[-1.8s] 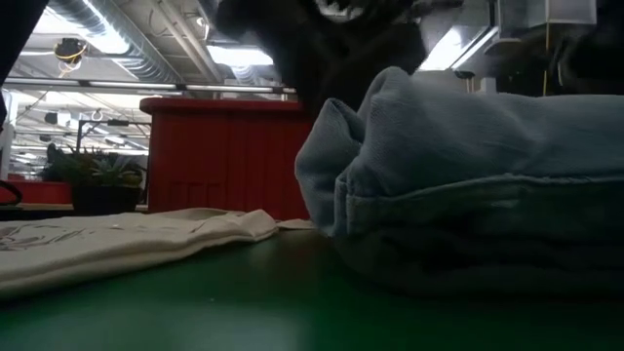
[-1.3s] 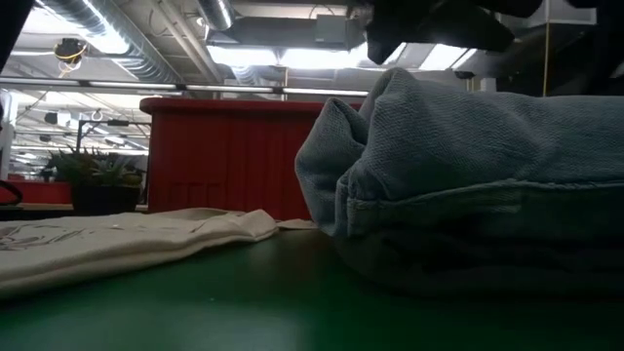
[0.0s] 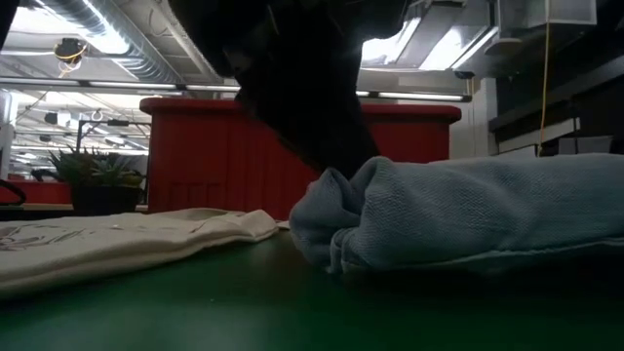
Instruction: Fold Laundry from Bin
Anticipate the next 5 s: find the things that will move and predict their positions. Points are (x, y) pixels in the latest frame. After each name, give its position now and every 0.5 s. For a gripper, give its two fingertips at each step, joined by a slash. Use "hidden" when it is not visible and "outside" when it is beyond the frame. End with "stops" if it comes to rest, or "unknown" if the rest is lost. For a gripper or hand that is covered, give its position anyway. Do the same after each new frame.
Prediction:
folded blue jeans: (466, 217) (464, 205) (464, 205) (464, 203) (464, 202) (464, 202) (477, 202) (499, 203) (508, 203) stops
robot's left gripper: (373, 216)/(378, 216) (446, 69)/(459, 49) (426, 130)/(438, 123) (382, 211)/(390, 212) (430, 124)/(443, 115) (400, 124)/(409, 119) (352, 209)/(359, 214) (392, 188)/(402, 188) (393, 56)/(396, 51) outside (284, 25)/(288, 24)
robot's right gripper: outside outside/(604, 41) (566, 142)/(538, 131) (591, 201)/(558, 185) (601, 135)/(567, 124) (570, 133)/(555, 127) (589, 209)/(586, 208) outside (587, 123)/(586, 123) (457, 65)/(456, 65) (411, 96)/(410, 96)

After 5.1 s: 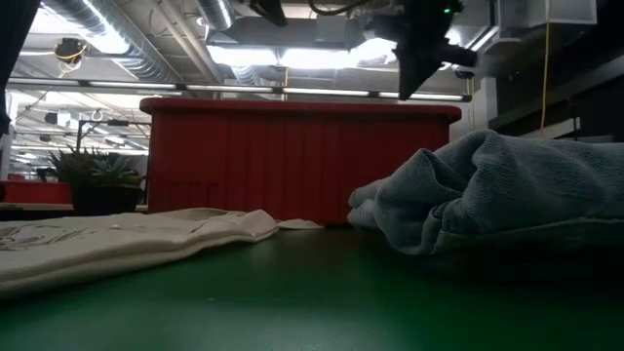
robot's left gripper: (283, 25)/(287, 25) (278, 27)/(284, 28) (267, 71)/(274, 71) (267, 89)/(273, 91) (259, 109)/(265, 111) (265, 106)/(272, 108) (271, 103)/(278, 105) (271, 102)/(278, 104) (269, 106)/(276, 108) (264, 110)/(271, 111) (252, 123)/(267, 124)
robot's right gripper: (404, 97)/(403, 97) (365, 93)/(365, 92) (357, 88)/(357, 88) (356, 86)/(356, 86) (354, 85)/(354, 85) (354, 85)/(354, 85) (351, 82)/(351, 82) stops

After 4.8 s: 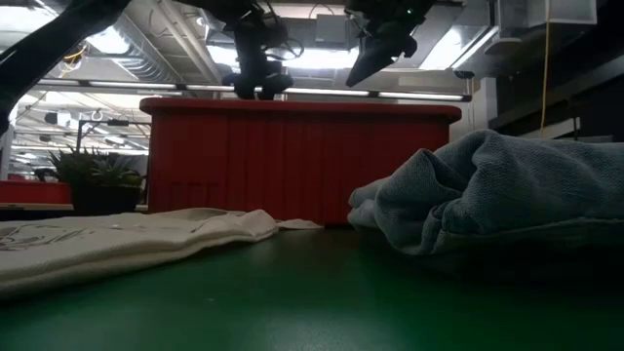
black shorts: hidden hidden hidden hidden hidden hidden hidden (334, 107) (370, 80) (355, 88) (324, 118)
robot's left gripper: (256, 114)/(268, 116) (238, 133)/(252, 133) (220, 155)/(233, 156) (208, 182)/(220, 185) (216, 184)/(220, 184) (248, 155)/(248, 155) (289, 90)/(289, 90) (344, 25)/(344, 25) outside outside outside
robot's right gripper: (350, 82)/(350, 82) (350, 82)/(350, 82) (350, 82)/(350, 82) (350, 82)/(349, 82) (351, 83)/(351, 83) (361, 70)/(361, 70) (376, 71)/(376, 70) (402, 40)/(401, 40) (456, 36)/(455, 36) (479, 12)/(479, 12) (463, 12)/(463, 12)

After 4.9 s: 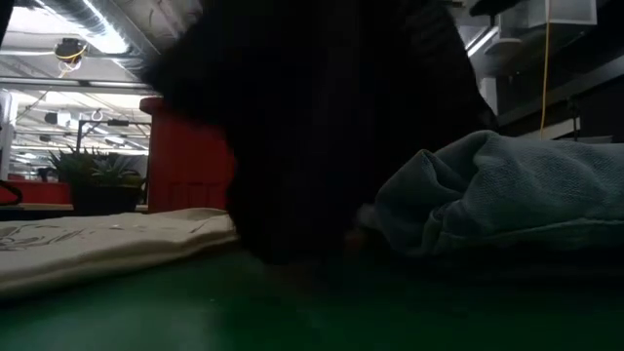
black shorts: (324, 115) (326, 128) (328, 141) (329, 148) (329, 148) (328, 148) (328, 145) (329, 135) (314, 125) (324, 140) (333, 146)
robot's right gripper: (474, 7)/(473, 7) (433, 12)/(432, 12) (465, 29)/(428, 48) (527, 78)/(461, 105) (523, 114)/(465, 142) (507, 127)/(456, 148) (492, 120)/(449, 141) (454, 108)/(451, 110) outside outside outside

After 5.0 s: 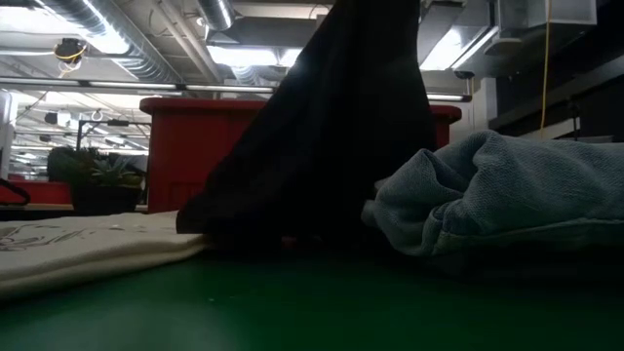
black shorts: (333, 146) (333, 146) (333, 146) (329, 144) (319, 138) (309, 133) (294, 104) (291, 114) (294, 149) (324, 178) (338, 199)
robot's left gripper: outside (188, 138)/(202, 129) (207, 183)/(222, 177) (212, 201)/(227, 195) (216, 190)/(216, 189) (217, 66)/(217, 65) (204, 13)/(204, 13) (199, 3)/(199, 3) (162, 66)/(162, 66) (177, 156)/(177, 147) (209, 145)/(212, 131)
robot's right gripper: outside outside outside outside outside (360, 6)/(359, 6) outside outside (479, 28)/(477, 29) outside outside

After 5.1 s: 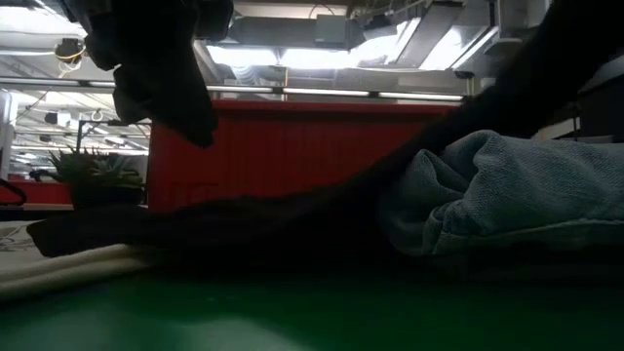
black shorts: (339, 203) (338, 211) (337, 213) (337, 213) (337, 213) (337, 213) (337, 213) (337, 213) (337, 213) (362, 197) (386, 182)
robot's left gripper: (209, 145)/(213, 131) (209, 145)/(213, 131) (209, 145)/(212, 131) (209, 145)/(212, 131) (209, 145)/(212, 130) (209, 143)/(212, 129) (212, 139)/(216, 125) (200, 138)/(202, 121) (133, 112)/(121, 88) (138, 107)/(127, 84) (165, 95)/(159, 70)
robot's right gripper: outside outside/(580, 13) (530, 106)/(495, 122) (492, 126)/(466, 142) (478, 112)/(452, 132) (496, 117)/(472, 137) (486, 133)/(462, 152) (454, 132)/(433, 149) (435, 142)/(433, 143) (585, 47)/(583, 48) outside

